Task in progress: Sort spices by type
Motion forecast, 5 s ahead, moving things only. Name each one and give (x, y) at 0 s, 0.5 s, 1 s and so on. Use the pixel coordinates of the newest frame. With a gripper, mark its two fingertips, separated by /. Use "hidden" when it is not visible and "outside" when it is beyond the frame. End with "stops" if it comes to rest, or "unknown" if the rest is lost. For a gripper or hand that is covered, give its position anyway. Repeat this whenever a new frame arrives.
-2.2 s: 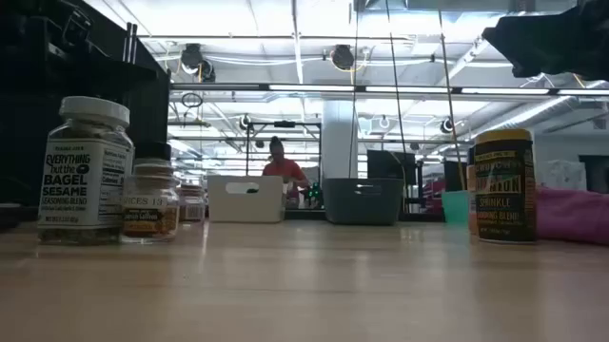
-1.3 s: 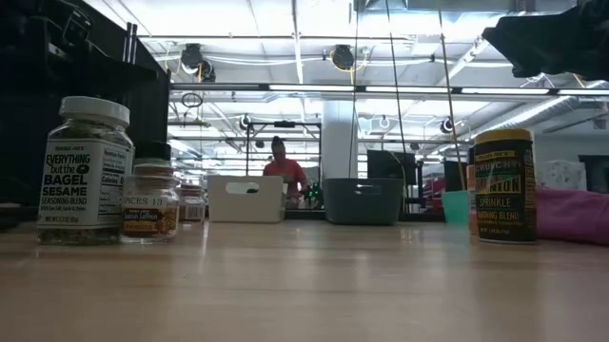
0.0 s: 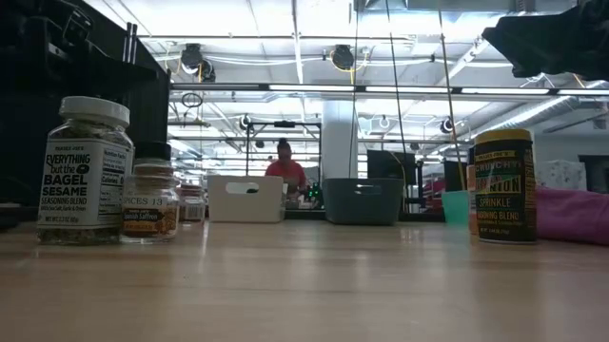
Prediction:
robot's left gripper: (158, 79)/(158, 79) (158, 79)/(158, 79) (158, 79)/(158, 79) (156, 44)/(155, 43) (152, 31)/(152, 30) (156, 36)/(155, 35) (161, 34)/(161, 33) (200, 37)/(199, 36) (241, 23)/(241, 22) (280, 6)/(280, 5) outside
robot's right gripper: (498, 23)/(485, 31) (498, 23)/(485, 31) (498, 23)/(485, 31) (498, 23)/(485, 31) (492, 23)/(479, 40) (456, 43)/(459, 56) (451, 61)/(461, 70) (467, 89)/(476, 96) (447, 80)/(454, 88) (433, 73)/(441, 83) (488, 107)/(497, 114)

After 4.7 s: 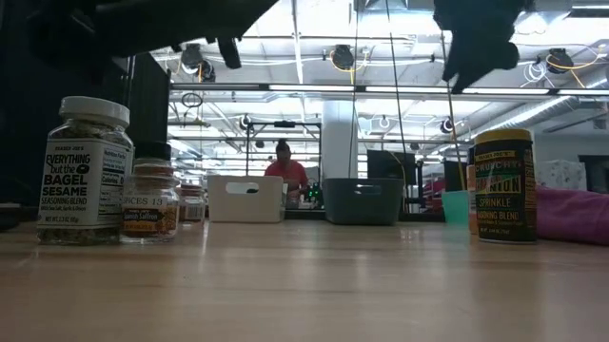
orange spice bottle with black cap: (481, 190) (481, 190) (481, 190) (481, 190) (481, 190) (481, 190) (481, 190) (481, 190) (484, 190) (479, 166) (442, 102)
robot's right gripper: (447, 84)/(456, 95) (493, 108)/(503, 115) (479, 105)/(495, 116) (475, 130)/(497, 137) (465, 129)/(488, 139) (469, 144)/(493, 152) (469, 162)/(494, 168) (472, 162)/(492, 168) (475, 163)/(488, 166) (469, 139)/(481, 144) (432, 76)/(443, 86)

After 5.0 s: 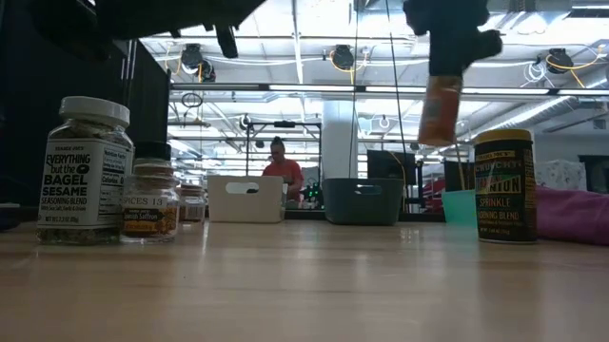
orange spice bottle with black cap: (442, 102) (382, 102) (374, 131) (368, 140) (360, 167) (352, 184) (344, 195) stops
robot's left gripper: outside outside outside outside outside (257, 0)/outside (257, 1)/(257, 1) (257, 2)/(257, 1) outside outside outside
robot's right gripper: (432, 76)/(443, 86) (376, 80)/(382, 86) (365, 116)/(373, 119) (365, 126)/(373, 129) (354, 155)/(362, 157) (345, 166)/(353, 168) (339, 163)/(348, 165) (336, 117)/(346, 121) (328, 26)/(332, 38) (386, 5)/(380, 23) outside/(396, 12)

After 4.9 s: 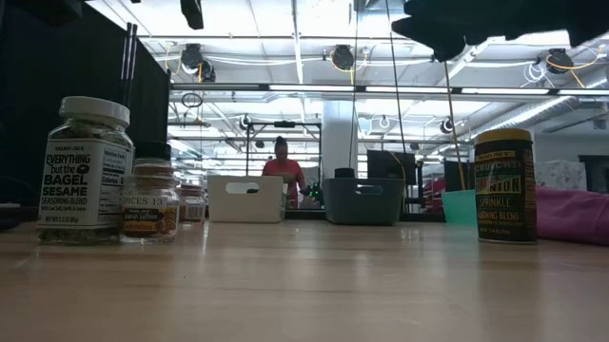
robot's left gripper: outside outside outside (286, 28)/(287, 27) (245, 101)/(246, 100) (227, 128)/(228, 127) (213, 140)/(219, 137) (210, 164)/(208, 168) (195, 184)/(195, 189) (198, 188)/(201, 192) (199, 187)/(202, 191)
robot's right gripper: (405, 6)/(394, 22) outside outside/(429, 1) (440, 18)/(440, 26) (459, 43)/(458, 52) (451, 59)/(450, 61) (455, 61)/(452, 66) stops

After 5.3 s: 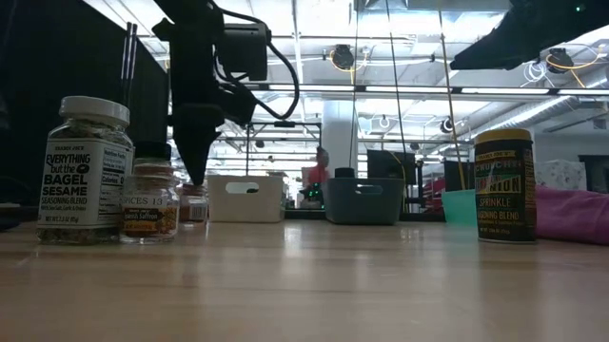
small glass jar of red spice: (193, 205) (193, 205) (193, 205) (193, 205) (193, 205) (193, 205) (193, 205) (199, 190) (211, 161) (222, 132) (220, 113)
robot's left gripper: (197, 185)/(200, 188) (196, 188)/(199, 190) (199, 191)/(204, 193) (199, 190)/(204, 193) (197, 191)/(204, 193) (197, 193)/(204, 196) (192, 209)/(195, 216) (204, 207)/(205, 213) (251, 145)/(254, 144) (246, 123)/(248, 120) (224, 122)/(227, 125)
robot's right gripper: (455, 60)/(452, 65) (455, 60)/(452, 66) (456, 60)/(452, 66) (456, 60)/(452, 66) (456, 60)/(452, 66) (456, 60)/(452, 66) (456, 62)/(452, 67) (455, 63)/(452, 68) (455, 68)/(453, 73) (455, 73)/(454, 78) (456, 75)/(455, 81)

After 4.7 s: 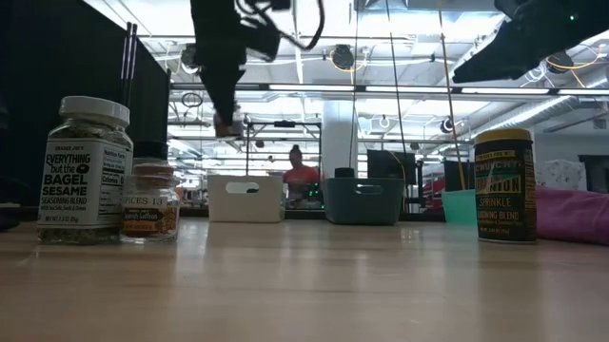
small glass jar of red spice: (227, 119) (213, 108) (175, 127) hidden hidden hidden hidden hidden hidden hidden hidden
robot's left gripper: (227, 126)/(228, 128) (216, 116)/(221, 118) (164, 133)/(176, 137) (143, 164)/(157, 166) (138, 178)/(153, 180) (136, 179)/(152, 180) (135, 179)/(151, 180) (128, 183)/(145, 184) (125, 193)/(142, 194) (122, 197)/(139, 200) (122, 197)/(141, 200)

